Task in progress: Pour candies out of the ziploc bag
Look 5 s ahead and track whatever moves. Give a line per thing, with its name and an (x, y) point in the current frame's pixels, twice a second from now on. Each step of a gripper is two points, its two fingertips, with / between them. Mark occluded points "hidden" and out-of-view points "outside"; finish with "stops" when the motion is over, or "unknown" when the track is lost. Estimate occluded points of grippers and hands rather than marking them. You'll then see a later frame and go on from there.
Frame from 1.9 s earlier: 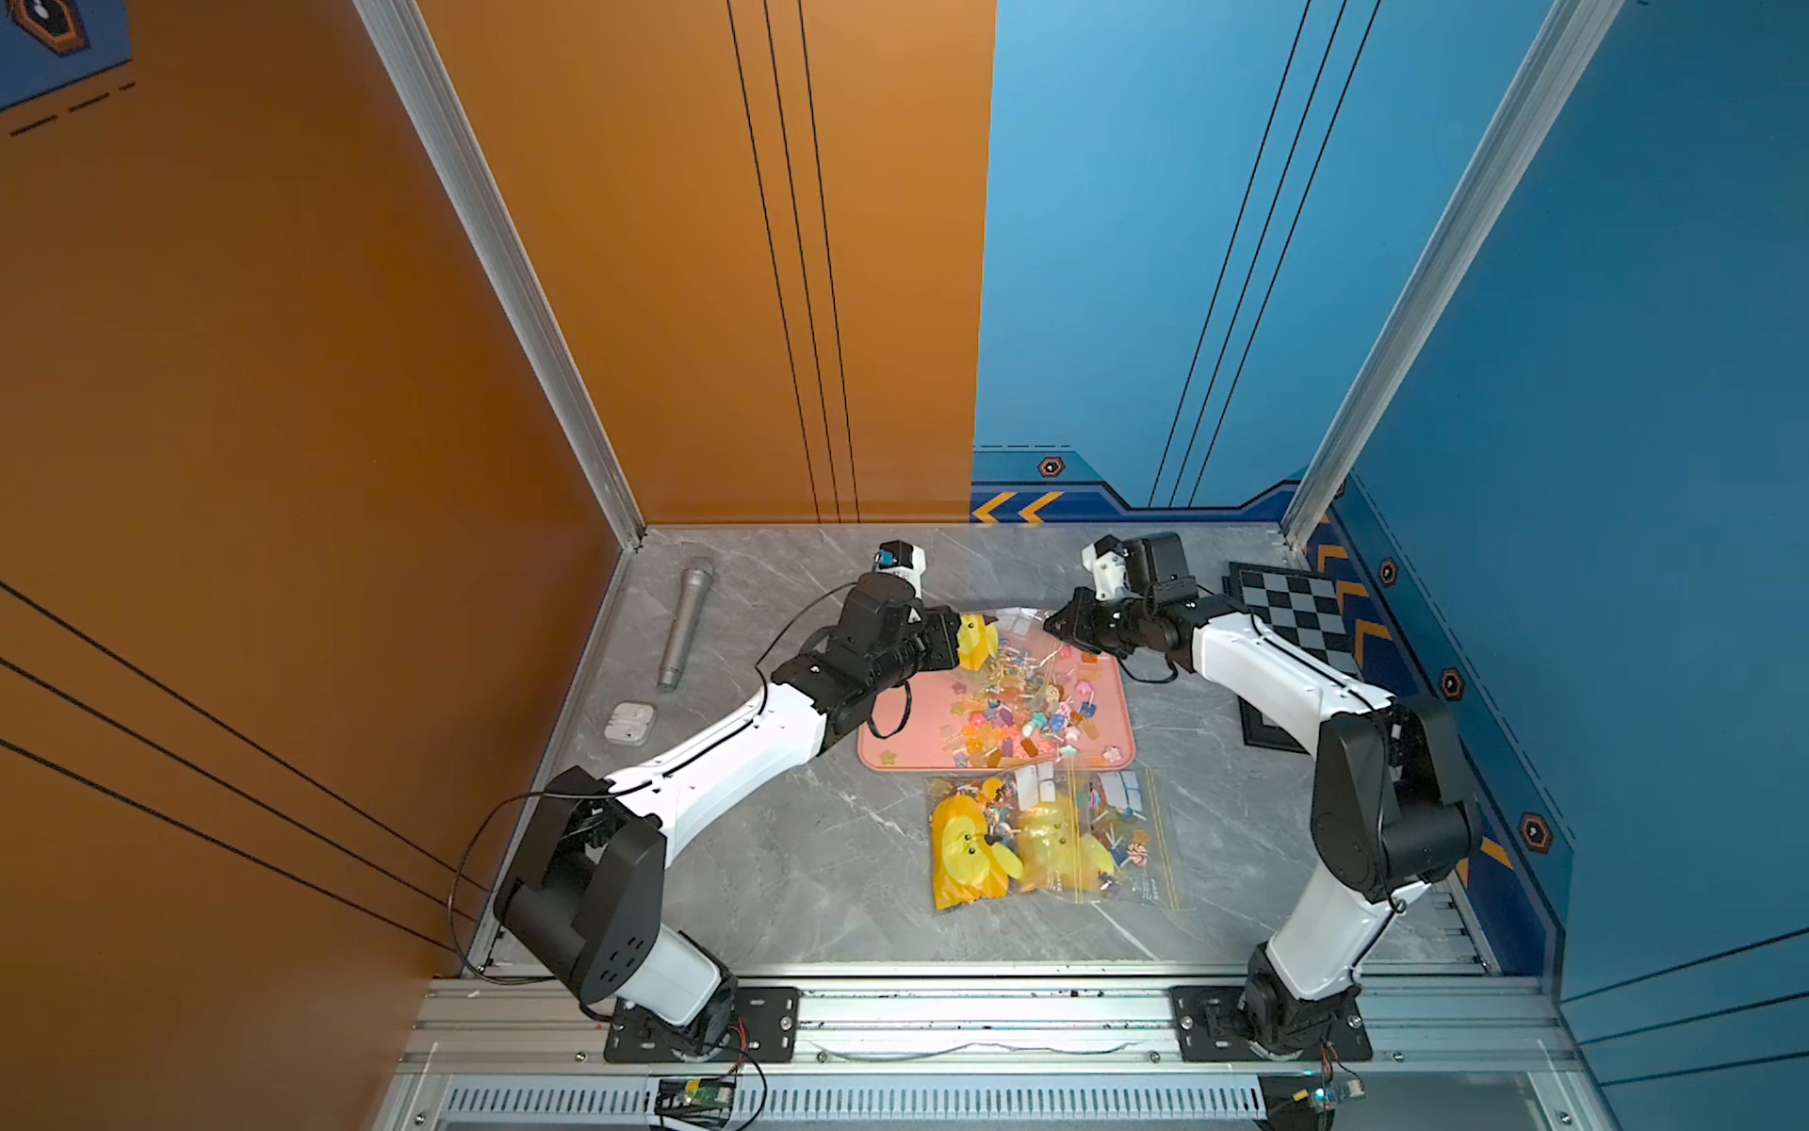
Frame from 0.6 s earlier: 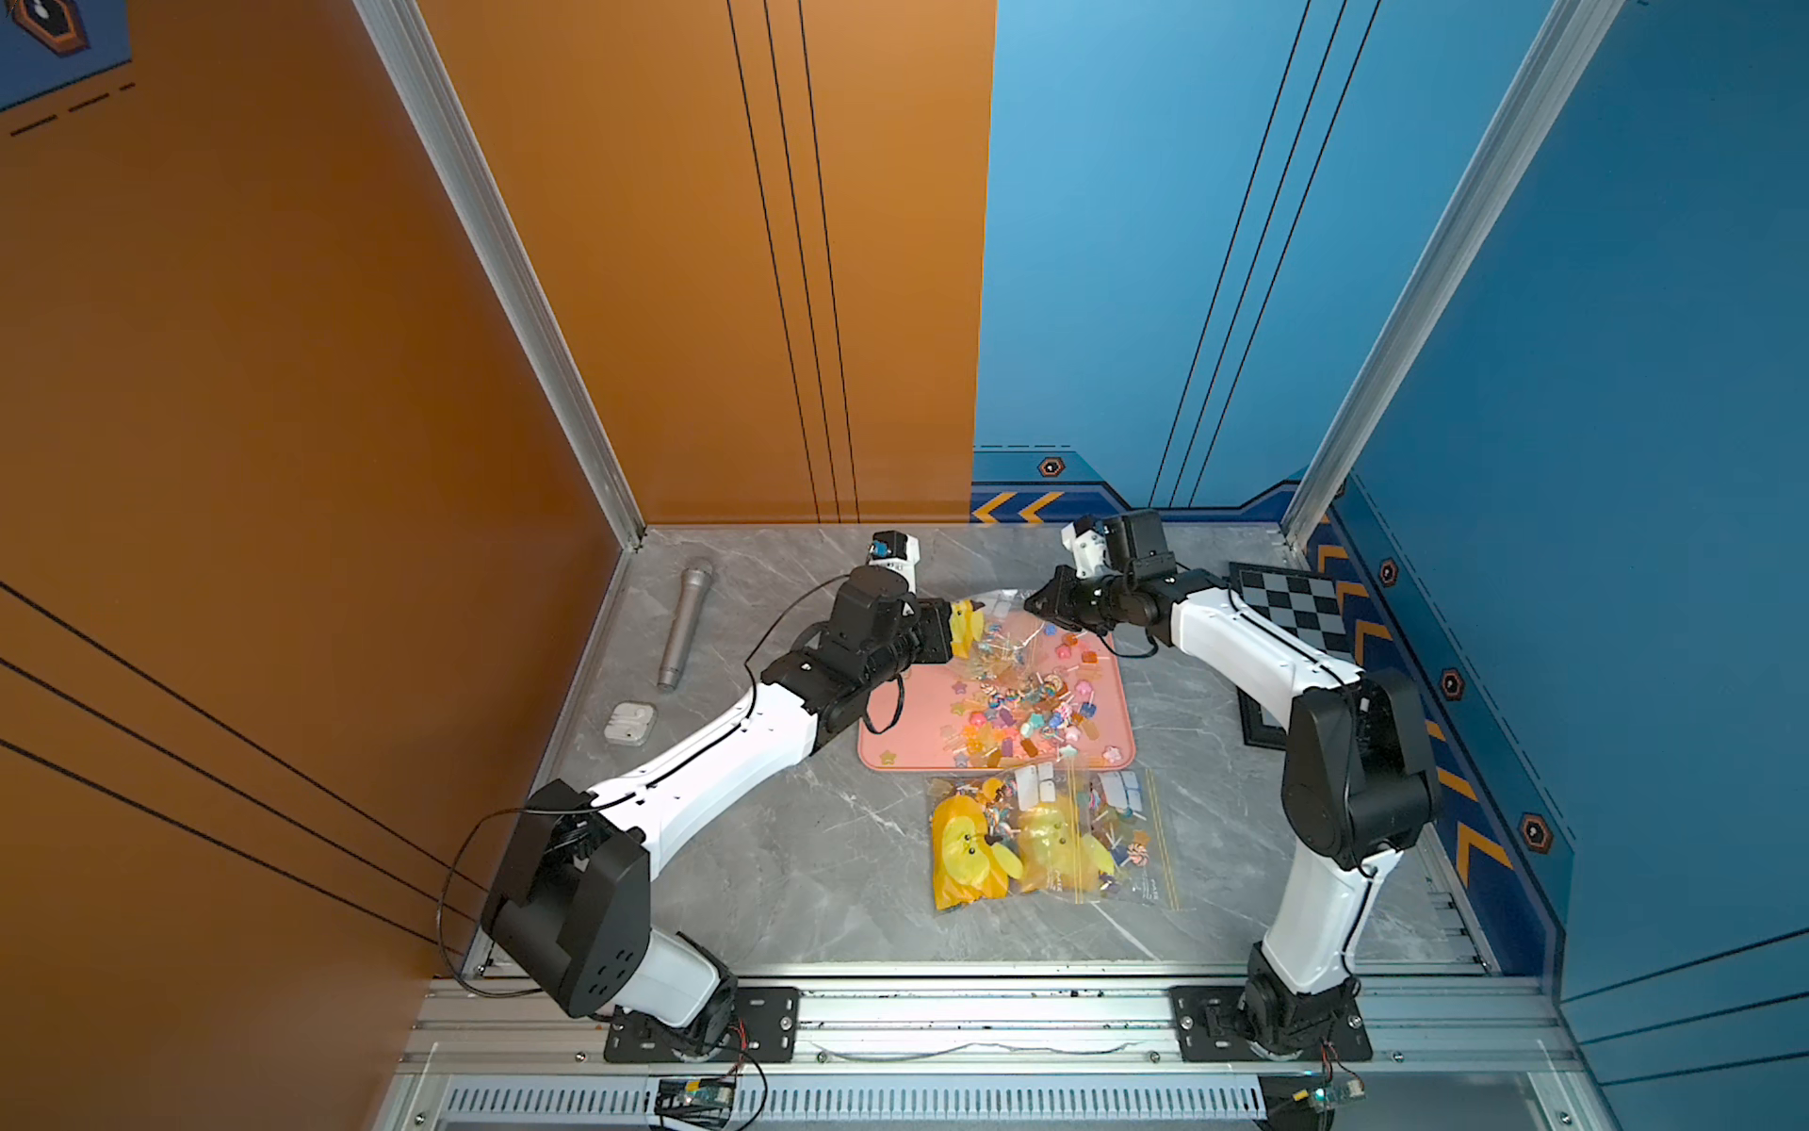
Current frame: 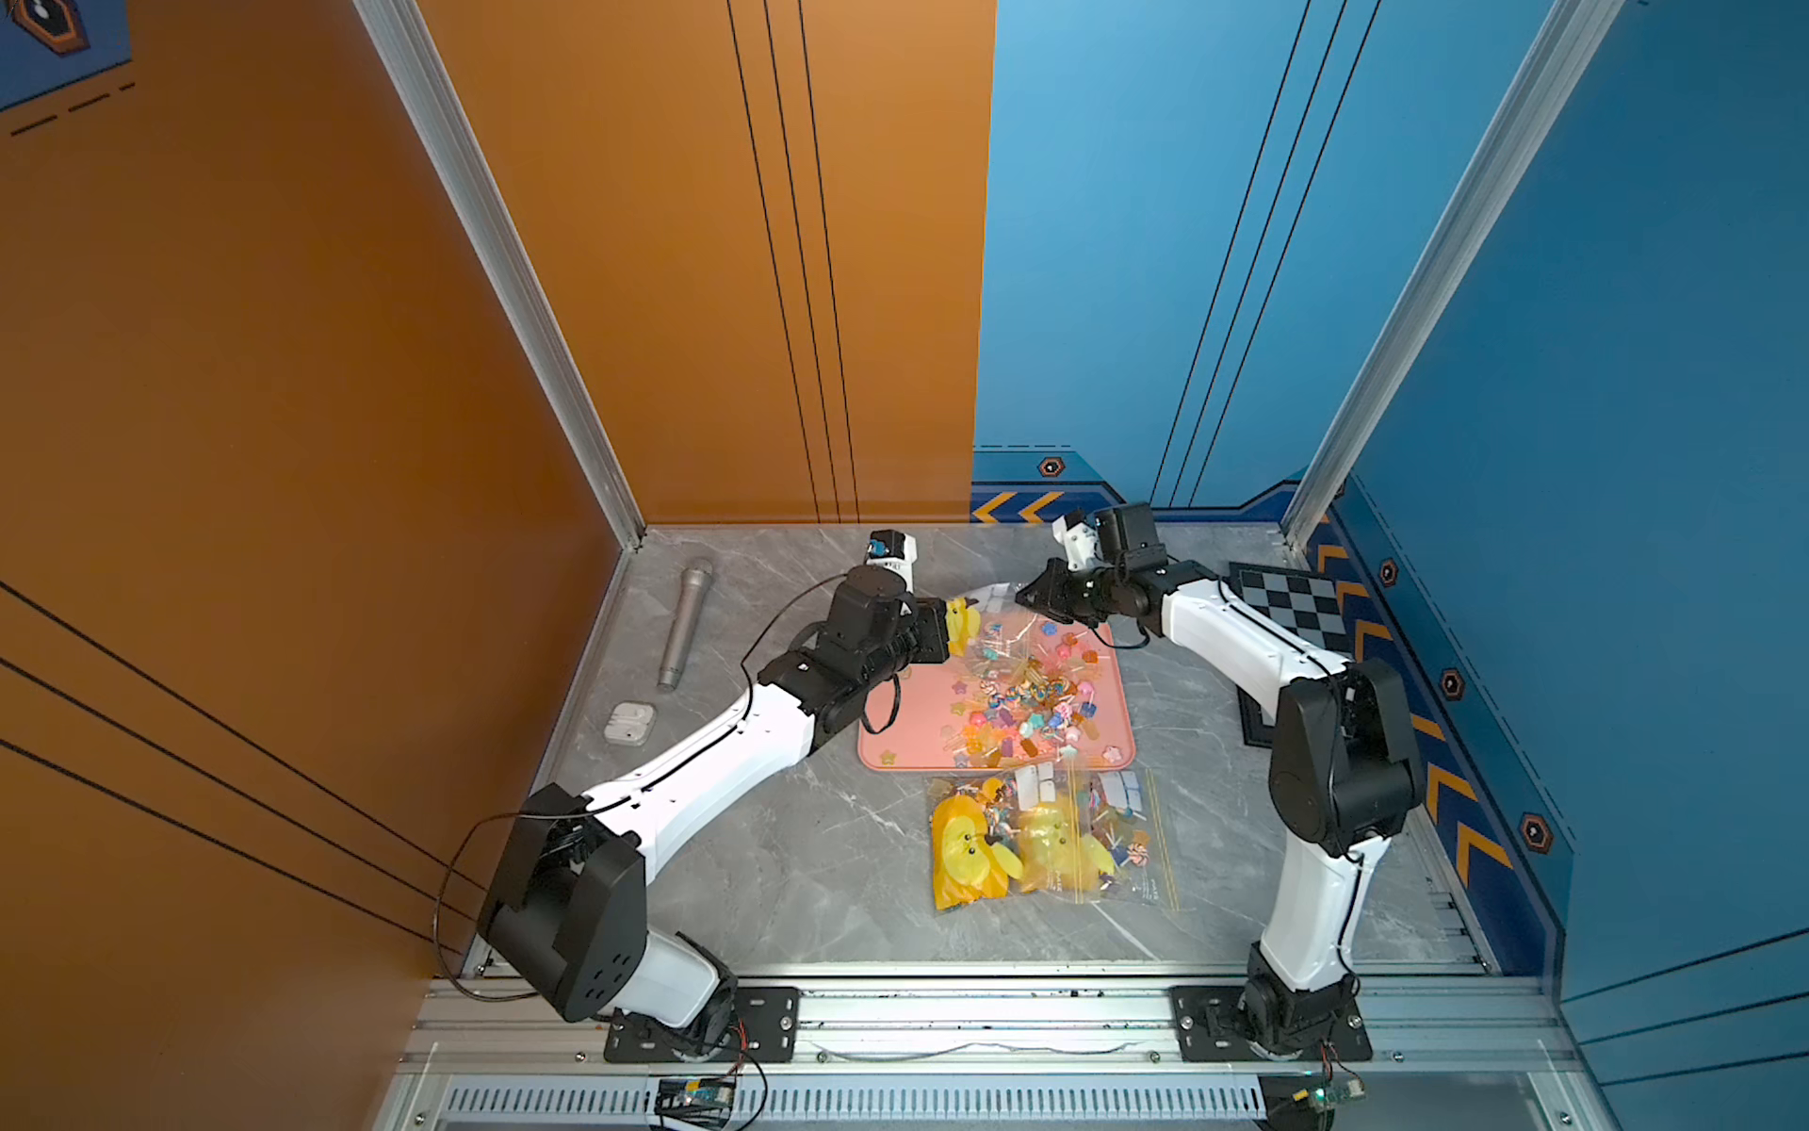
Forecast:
ziploc bag with yellow duck print: (995, 633) (986, 631) (976, 631) (969, 631) (959, 634) (947, 637) (936, 643) (924, 651) (915, 658) (909, 663) (905, 671)
robot's left gripper: (939, 605)/(943, 605) (927, 600)/(931, 600) (919, 598)/(923, 598) (911, 599)/(915, 599) (901, 603)/(905, 603) (891, 606)/(895, 607) (882, 612)/(886, 612) (872, 621)/(876, 622) (864, 620)/(868, 621) (857, 625)/(862, 625) (855, 640)/(860, 640)
robot's right gripper: (1019, 597)/(1020, 597) (1006, 596)/(1007, 597) (997, 594)/(998, 594) (987, 598)/(988, 598) (981, 600)/(982, 601) (970, 607)/(971, 607) (959, 615)/(960, 615) (950, 623)/(951, 623) (942, 623)/(943, 623) (931, 629)/(931, 630) (922, 646)/(923, 646)

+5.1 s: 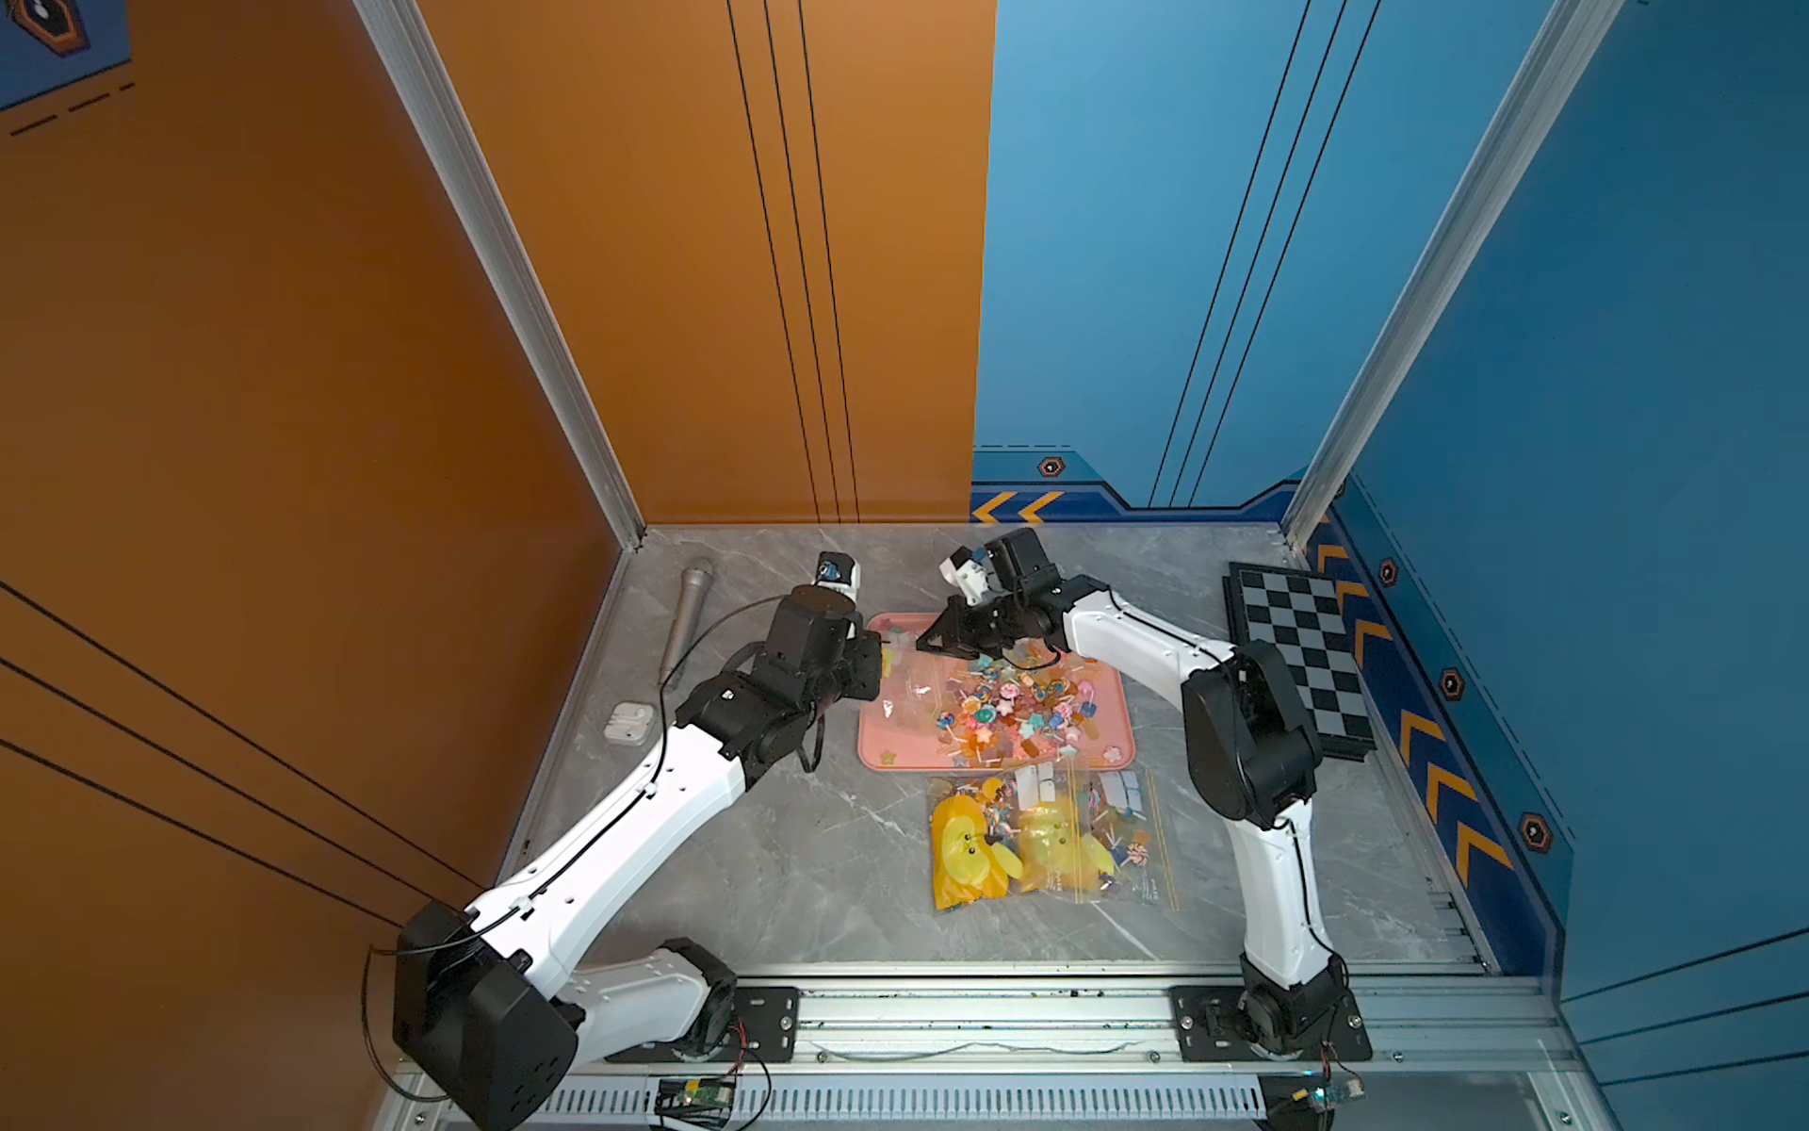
ziploc bag with yellow duck print: (904, 673) (909, 675) (913, 675) (894, 668) (887, 666) (894, 665) (900, 662) (889, 652) (823, 628) (806, 652) (790, 667)
robot's left gripper: (857, 636)/(861, 637) (864, 639)/(885, 642) (883, 643)/(887, 644) (846, 627)/(872, 628) (806, 644)/(847, 632) (836, 667)/(847, 663) (869, 627)/(871, 627) (864, 634)/(865, 634) (800, 621)/(800, 621) (769, 649)/(770, 649) (749, 672)/(750, 671)
robot's right gripper: (921, 645)/(921, 645) (930, 645)/(931, 645) (933, 645)/(933, 645) (929, 645)/(929, 646) (928, 636)/(928, 636) (927, 635)/(928, 635) (925, 625)/(925, 625) (927, 627)/(931, 631) (962, 631)/(982, 639) (994, 702)/(1023, 701) (977, 709)/(1004, 707)

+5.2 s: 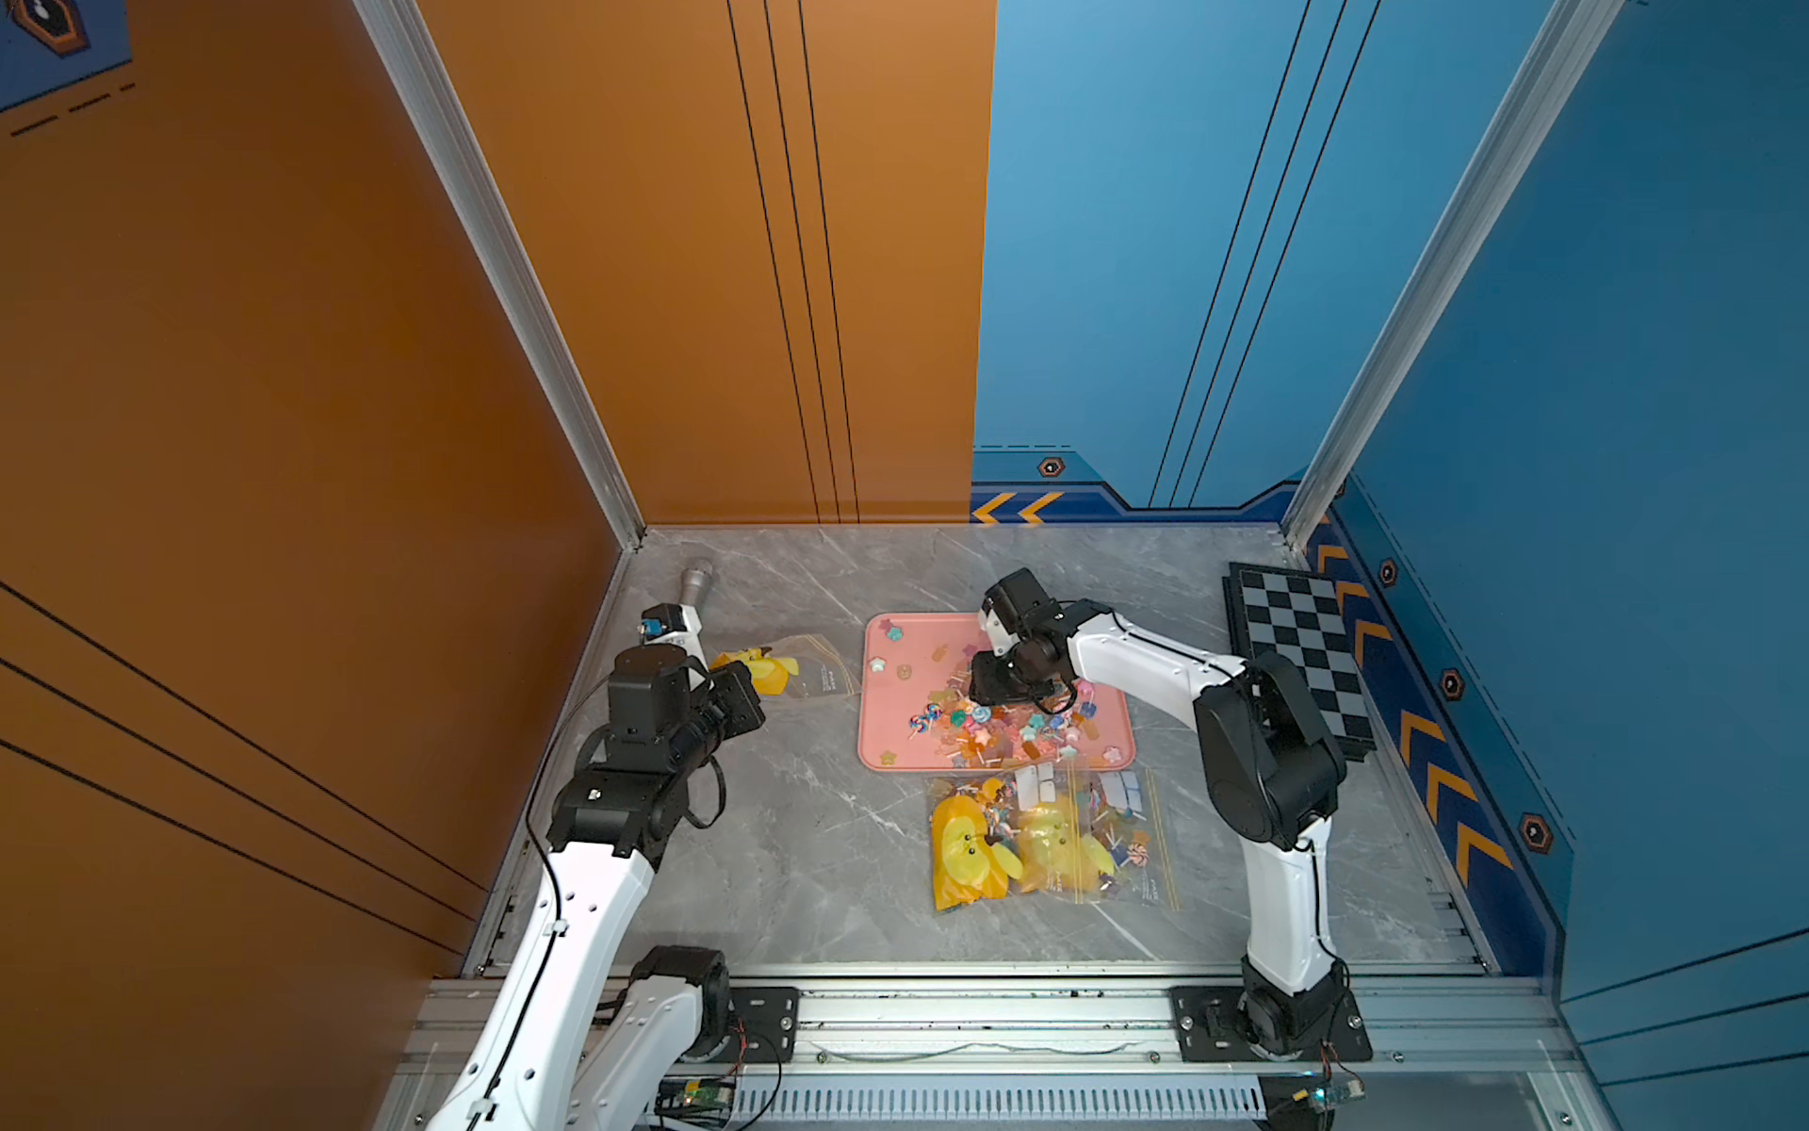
ziploc bag with yellow duck print: (783, 670) (789, 659) (767, 633) (756, 644) (762, 636) (779, 615) stops
robot's left gripper: (746, 672)/(747, 672) (753, 661)/(754, 661) (741, 633)/(742, 633) (731, 669)/(731, 669) (745, 684)/(745, 684) (770, 650)/(771, 650) (759, 645)/(806, 611) (754, 664)/(815, 631) (789, 715)/(863, 701) (848, 753)/(926, 761) (915, 767)/(970, 778)
robot's right gripper: (971, 696)/(998, 693) (978, 689)/(1007, 685) (997, 678)/(1029, 673) (1011, 719)/(1043, 715) (1023, 714)/(1055, 711) (1037, 730)/(1069, 728) (1038, 730)/(1071, 728) (1037, 734)/(1071, 733) (1038, 751)/(1072, 749) (1060, 775)/(1095, 774) (1099, 789)/(1133, 794)

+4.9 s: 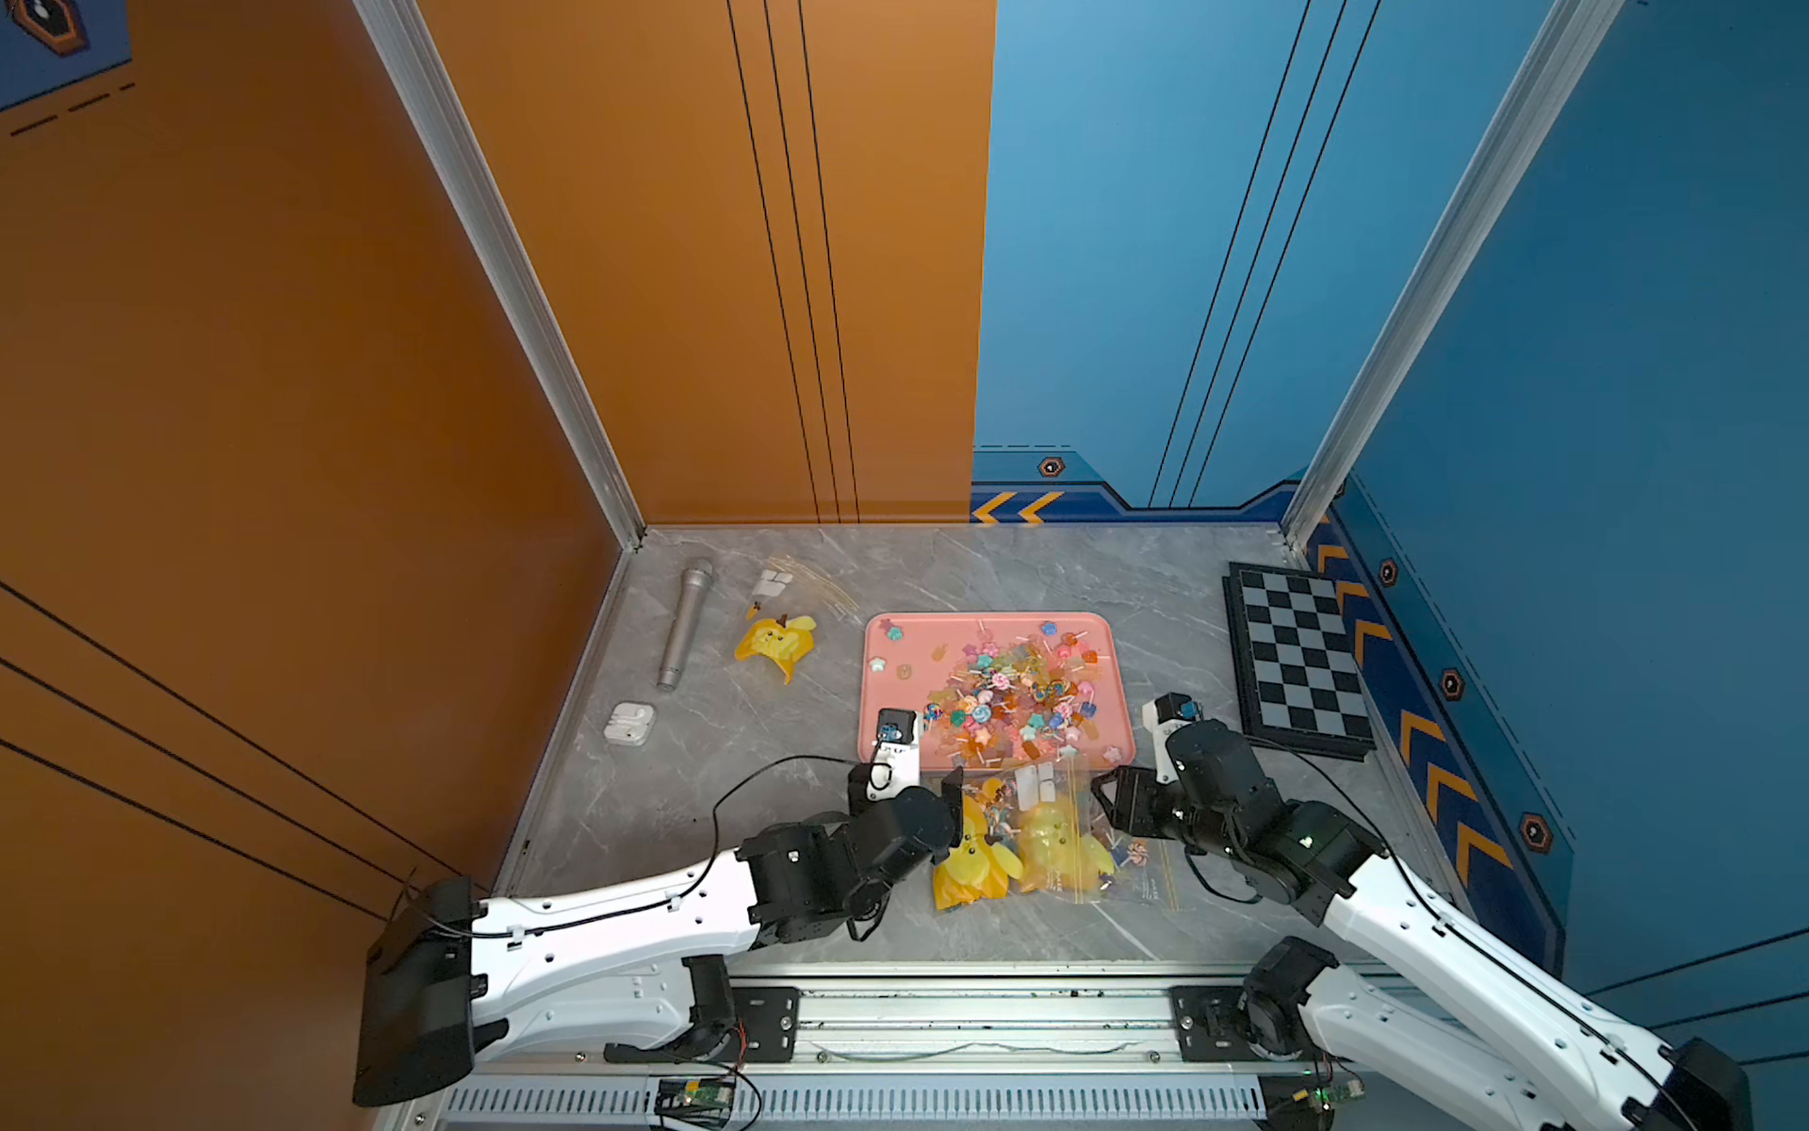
robot's left gripper: (901, 764)/(961, 774) (961, 770)/(1011, 784) (974, 776)/(1019, 790) (976, 775)/(1018, 787) (975, 777)/(1007, 785) (976, 780)/(999, 786) (990, 778)/(1016, 785) (1023, 796)/(1048, 803) (1031, 801)/(1059, 809) (1037, 806)/(1054, 810) (1045, 810)/(1050, 811)
robot's right gripper: (1093, 786)/(1127, 790) (1112, 810)/(1146, 817) (1096, 820)/(1129, 827) (1079, 818)/(1110, 823) (1067, 824)/(1089, 827) (1069, 821)/(1075, 822) (1063, 811)/(1064, 811) (1055, 798)/(1056, 798) stops

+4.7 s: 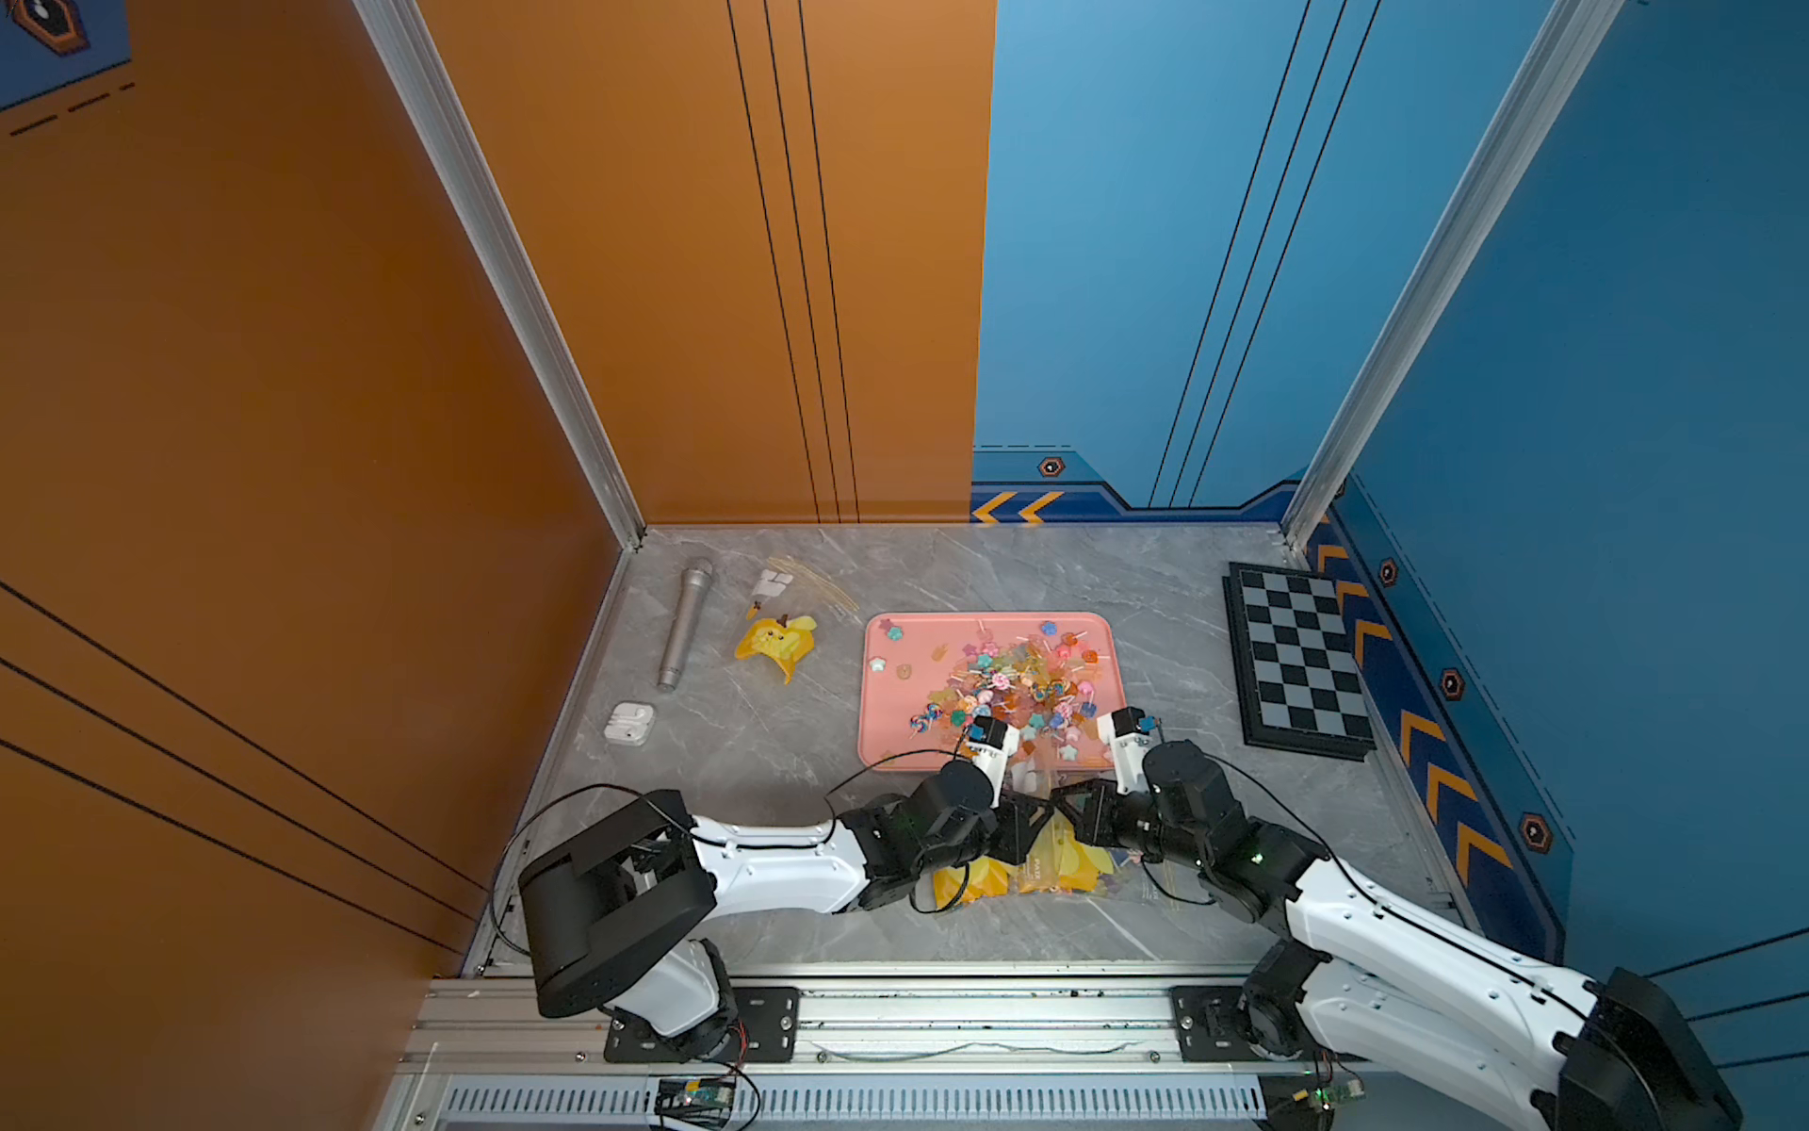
robot's left gripper: (1039, 806)/(1053, 810) (1047, 812)/(1048, 812) (1047, 809)/(1048, 810) (1027, 801)/(1028, 801) (1003, 777)/(1004, 777) (999, 769)/(1001, 769) (987, 769)/(988, 770) (980, 755)/(1011, 774) (883, 755)/(934, 758) (874, 812)/(922, 804) (897, 827)/(945, 822)
robot's right gripper: (1051, 797)/(1052, 797) (1049, 800)/(1050, 800) (1055, 802)/(1056, 802) (1050, 798)/(1051, 798) (1062, 805)/(1063, 805) (1064, 804)/(1065, 804) (1071, 804)/(1076, 804) (1079, 802)/(1100, 802) (1101, 782)/(1134, 785) (1079, 791)/(1114, 791) (1053, 801)/(1087, 797)

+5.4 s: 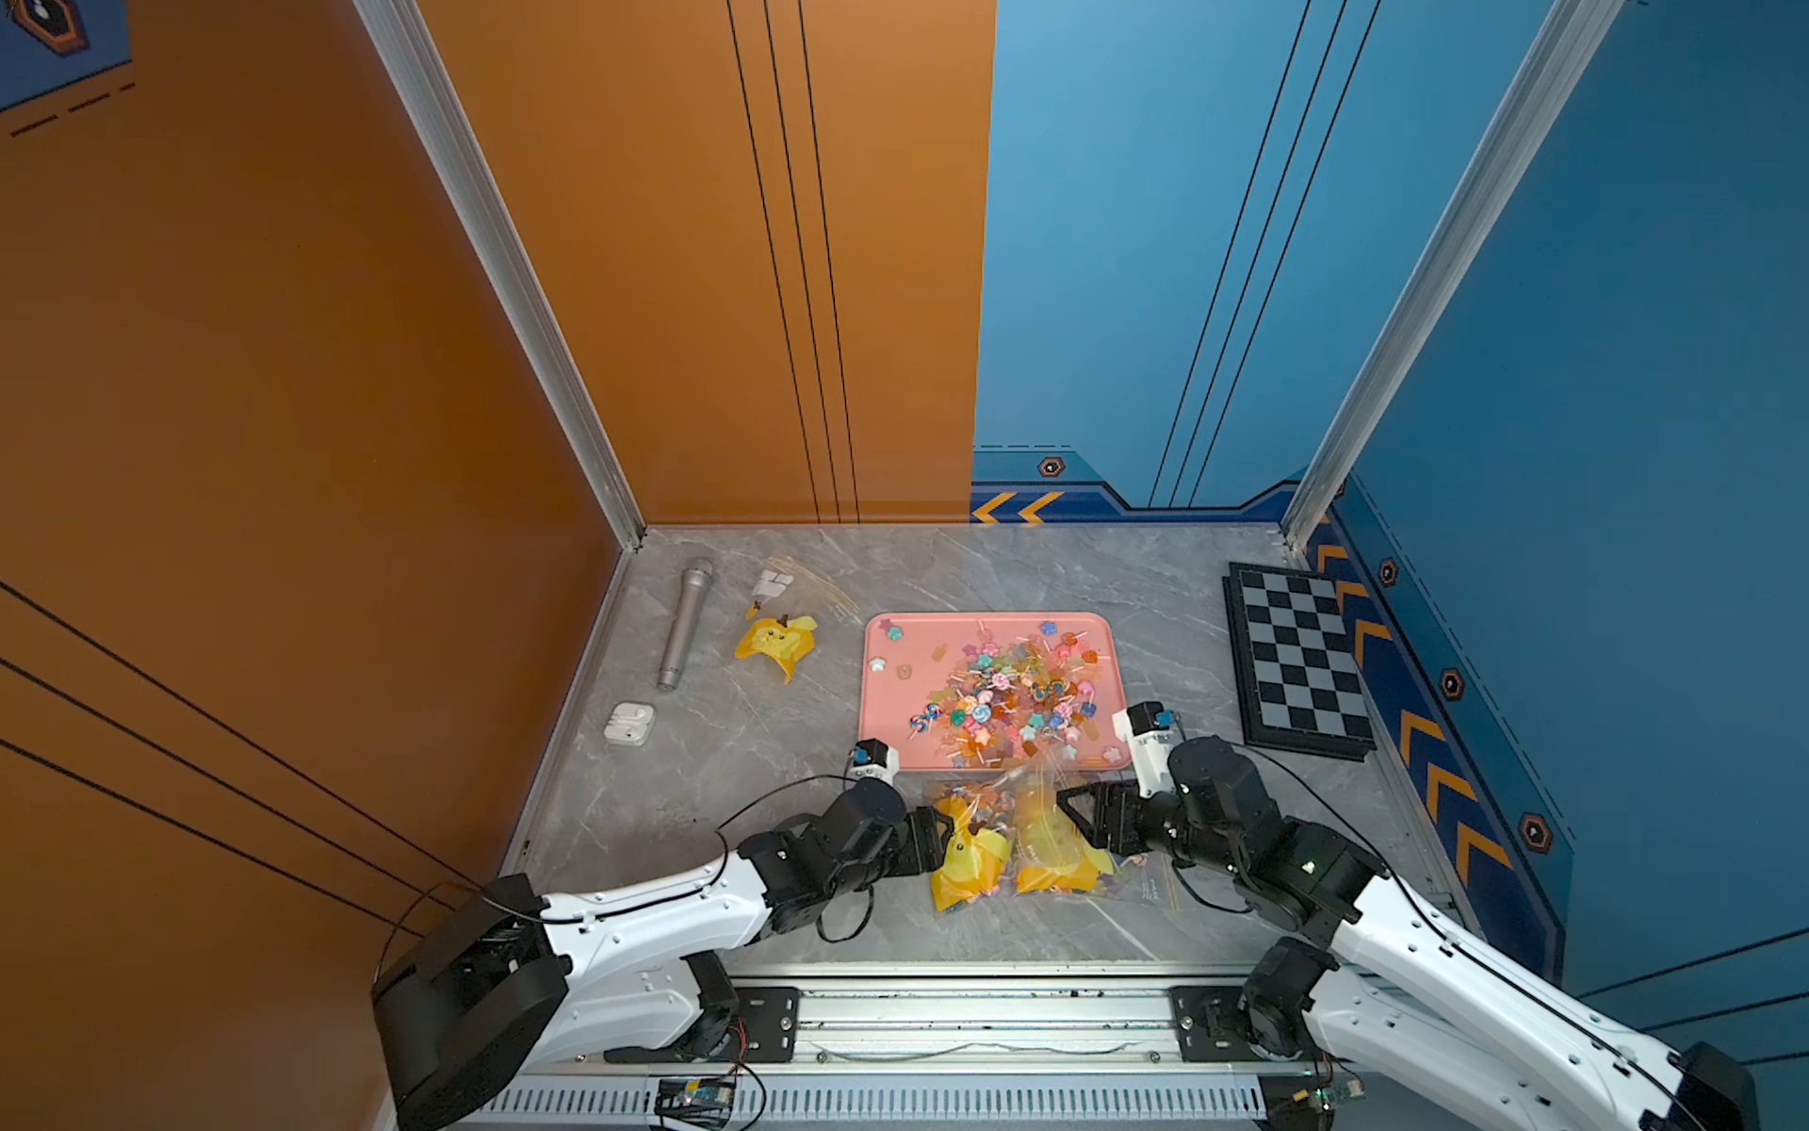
ziploc bag with yellow duck print: (1001, 834) (1001, 834) (1002, 834) (1007, 832) (1012, 828) (1013, 828) (1014, 828) (1006, 802) (994, 754) (985, 702) (977, 684)
robot's left gripper: (905, 830)/(952, 826) (911, 830)/(952, 826) (916, 839)/(953, 835) (923, 839)/(957, 835) (931, 842)/(964, 837) (959, 845)/(983, 840) (973, 843)/(980, 842) (968, 806)/(974, 804) (959, 741)/(965, 739) (940, 691)/(945, 687) (933, 669)/(938, 666)
robot's right gripper: (1058, 798)/(1092, 794) (1057, 800)/(1091, 796) (1036, 801)/(1058, 798) (1064, 782)/(1065, 782) (1075, 787)/(1076, 788) (1075, 793)/(1076, 793) (1072, 794)/(1073, 794) (1046, 752)/(1047, 752) (1033, 695)/(1034, 695) (1032, 658)/(1033, 658) (1020, 653)/(1021, 653)

